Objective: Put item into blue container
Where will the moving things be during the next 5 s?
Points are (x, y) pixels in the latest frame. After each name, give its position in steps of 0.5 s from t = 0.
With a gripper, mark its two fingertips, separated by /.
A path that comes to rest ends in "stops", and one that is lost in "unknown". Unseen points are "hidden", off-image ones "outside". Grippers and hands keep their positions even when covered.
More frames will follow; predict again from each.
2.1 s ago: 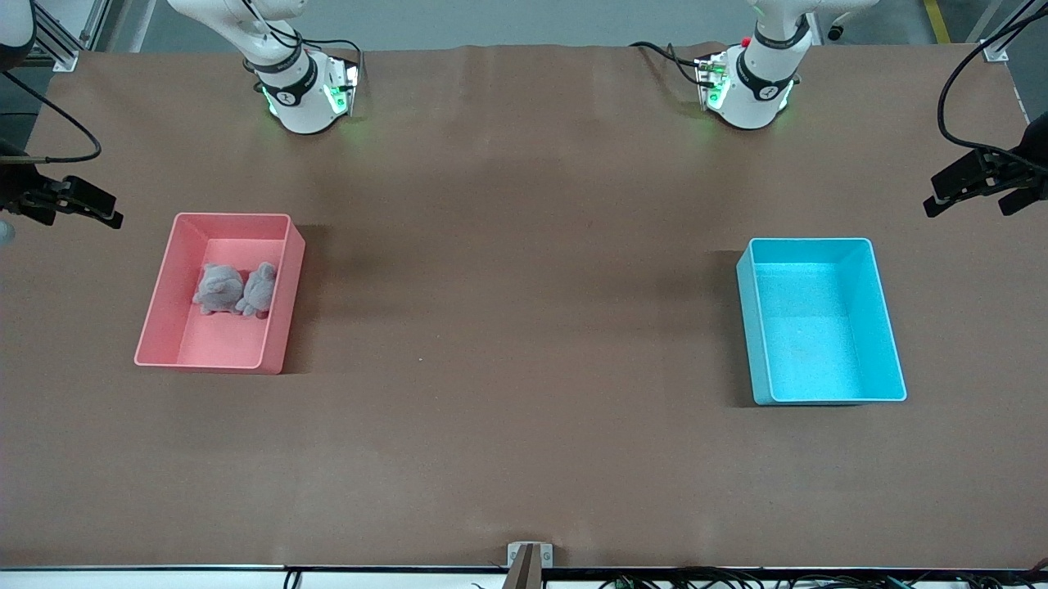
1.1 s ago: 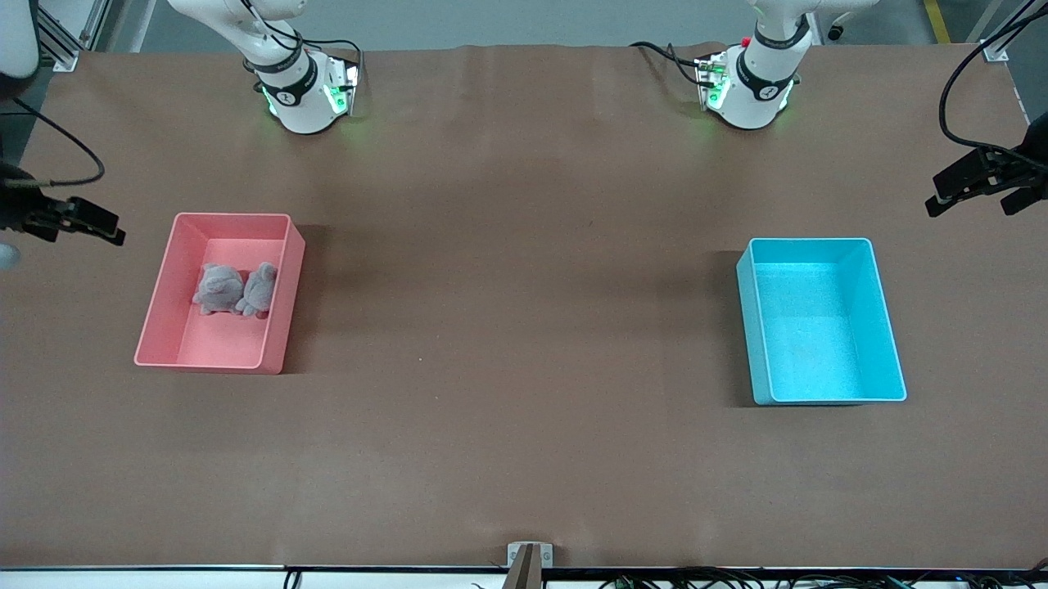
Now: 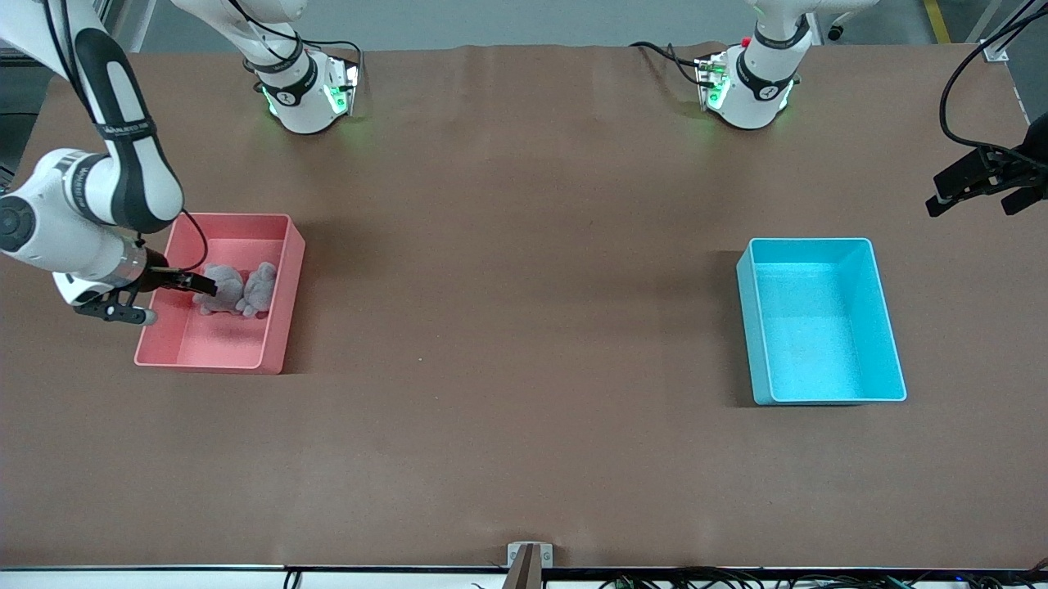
round gray plush toy: (218, 290) (218, 290) (218, 290) (218, 290) (218, 289) (220, 287) (221, 284) (212, 282) (229, 284) (317, 290) (406, 296)
robot's left gripper: (932, 211)/(1002, 209) (932, 211)/(1002, 209) (933, 211)/(1003, 209) (934, 211)/(1003, 209) (934, 211)/(1003, 209) (934, 211)/(1003, 209) (934, 211)/(1003, 209) (934, 211)/(1003, 209) (934, 211)/(1003, 208) (913, 208)/(980, 206) (856, 228)/(918, 226)
robot's right gripper: (170, 284)/(211, 291) (191, 282)/(230, 289) (202, 285)/(240, 292) (206, 284)/(244, 292) (211, 281)/(248, 288) (220, 280)/(246, 285) (230, 281)/(240, 283) (226, 281)/(236, 283) (199, 277)/(209, 280) (280, 277)/(291, 283) (404, 291)/(413, 299)

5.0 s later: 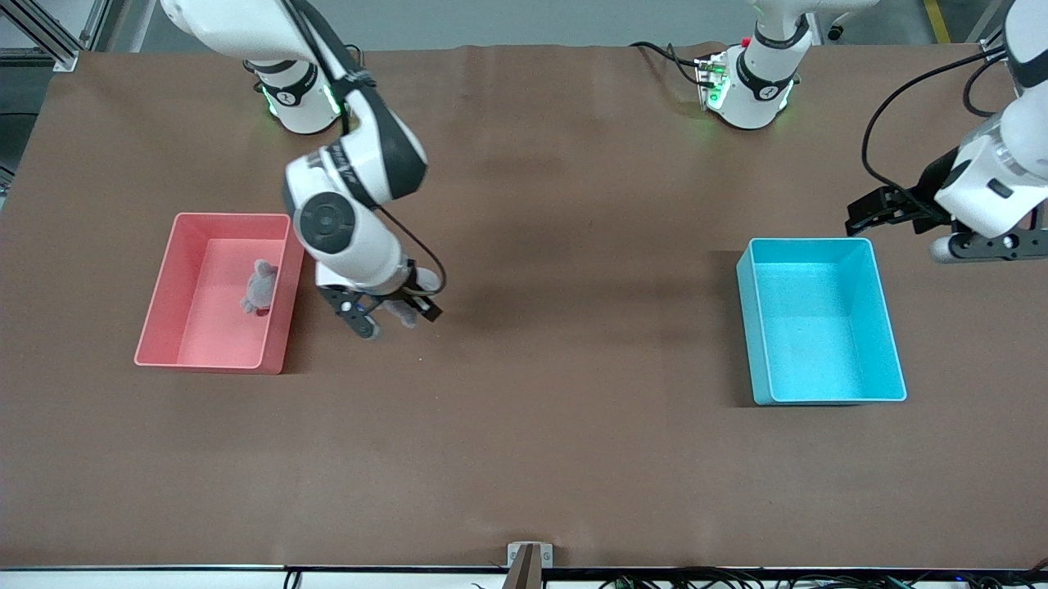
round gray plush toy: (411, 296) (488, 303) (516, 317) (517, 328) stops
robot's left gripper: (852, 230)/(914, 227) (812, 254)/(870, 251) (789, 267)/(845, 263) (768, 277)/(822, 272) (753, 279)/(807, 274) (686, 294)/(736, 284) (586, 324)/(631, 308) (517, 344)/(560, 331) (502, 333)/(543, 321) (505, 338)/(545, 326) (500, 341)/(539, 330)
robot's right gripper: (411, 292)/(420, 300) (496, 298)/(503, 306) (520, 312)/(525, 319) (515, 313)/(535, 338) (471, 326)/(502, 356) (355, 324)/(396, 351) (236, 310)/(276, 332) (191, 292)/(222, 307) (221, 285)/(250, 300) (229, 286)/(258, 300) (238, 286)/(269, 298)

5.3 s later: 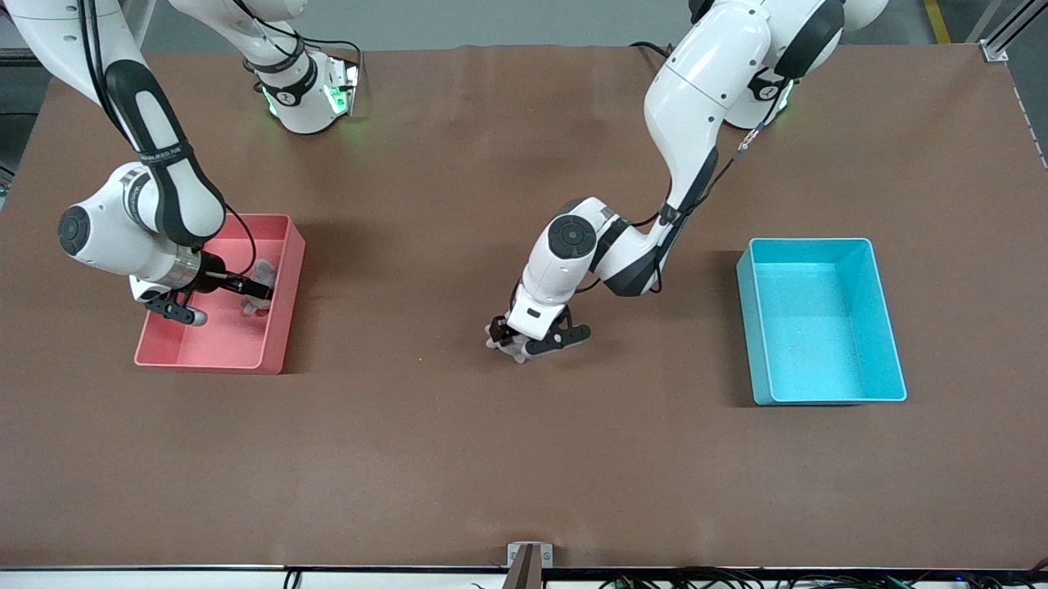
round gray plush toy: (516, 332) (511, 336) (546, 329) (602, 316) (681, 308) (764, 301) (819, 296) (811, 296) stops
light gray plush toy: (259, 286) (256, 286) (255, 285) (254, 283) (253, 282) (251, 281) (251, 280) (246, 280) (204, 283) (207, 283) (331, 285)
robot's left gripper: (501, 342)/(537, 332) (508, 343)/(523, 338) (515, 343)/(526, 339) (593, 321)/(607, 317) (740, 296)/(754, 294) (817, 295)/(831, 295) (817, 305)/(832, 305) (808, 303)/(823, 303) (802, 306)/(833, 307) (798, 305)/(844, 308) (794, 288)/(844, 292)
robot's right gripper: (240, 284)/(271, 294) (243, 282)/(275, 291) (243, 282)/(275, 291) (246, 280)/(276, 289) (254, 280)/(276, 286) (262, 282)/(271, 285) (266, 283)/(267, 283) (267, 283)/(267, 283) (229, 288)/(229, 288) (230, 287)/(230, 287) (344, 295)/(344, 295)

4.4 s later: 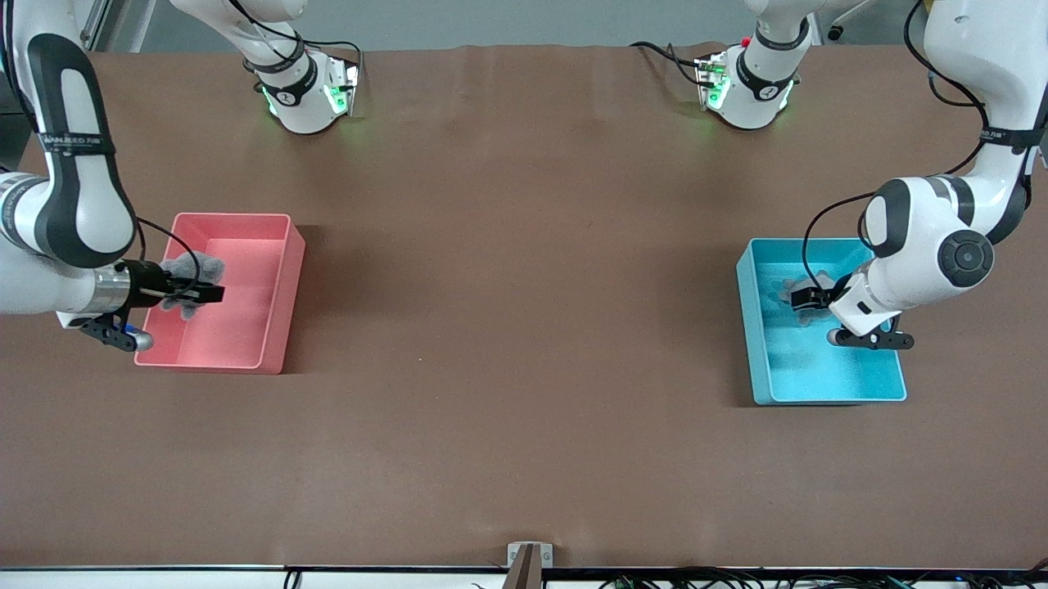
light gray plush toy: (190, 283) (313, 285) (437, 287) (461, 296) (486, 305) (503, 314) (490, 319) (480, 322) stops
robot's left gripper: (798, 307)/(843, 309) (797, 290)/(847, 294) (740, 279)/(792, 279) (680, 280)/(732, 276) (656, 289)/(707, 285) (644, 301)/(695, 296) (623, 300)/(674, 294) (572, 306)/(621, 302) (507, 315)/(554, 310) (472, 316)/(515, 311) (467, 321)/(507, 313)
robot's right gripper: (221, 286)/(221, 287) (325, 293)/(325, 294) (444, 299)/(444, 299) (490, 311)/(490, 311) (499, 315)/(501, 317) (490, 312)/(511, 333) (457, 326)/(490, 356) (347, 332)/(392, 353) (217, 325)/(269, 334) (105, 308)/(161, 312) (67, 304)/(126, 309)

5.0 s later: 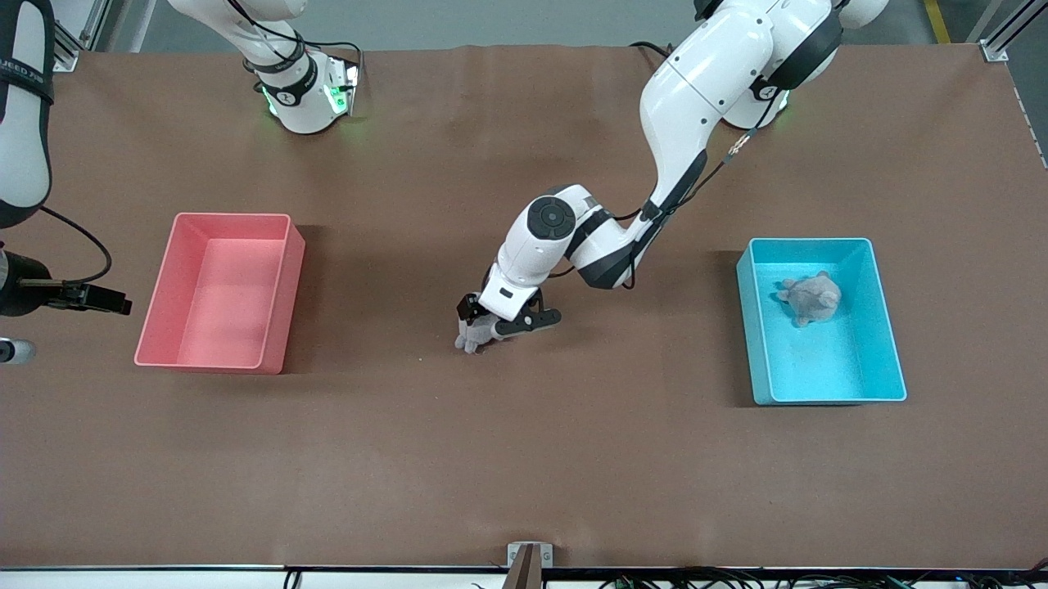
light gray plush toy: (480, 324) (480, 324) (478, 325) (478, 335) (553, 335) (711, 333) (798, 341) (829, 352) (822, 360) (822, 364) (822, 369)
robot's left gripper: (468, 322)/(508, 313) (463, 320)/(502, 311) (466, 324)/(492, 318) (467, 329)/(476, 327) (539, 334)/(548, 331) (716, 321)/(726, 319) (824, 333)/(834, 332) (831, 352)/(841, 352) (815, 355)/(850, 356) (838, 341)/(891, 339) (883, 280)/(941, 280)
robot's right gripper: (69, 303)/(127, 308) (79, 289)/(138, 292) (58, 256)/(119, 260) (58, 247)/(120, 250) (43, 236)/(106, 240) (30, 209)/(94, 213) (26, 201)/(90, 205) stops

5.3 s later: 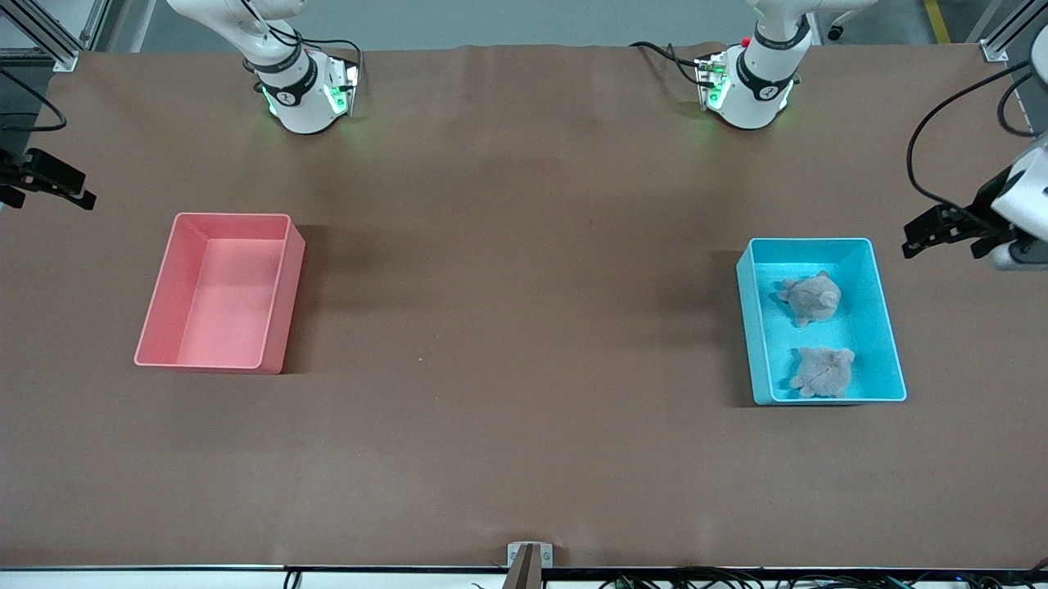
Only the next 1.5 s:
robot's left gripper: (907, 254)/(970, 254) (958, 233)/(1033, 232) (946, 237)/(1020, 234) (946, 235)/(1021, 233)

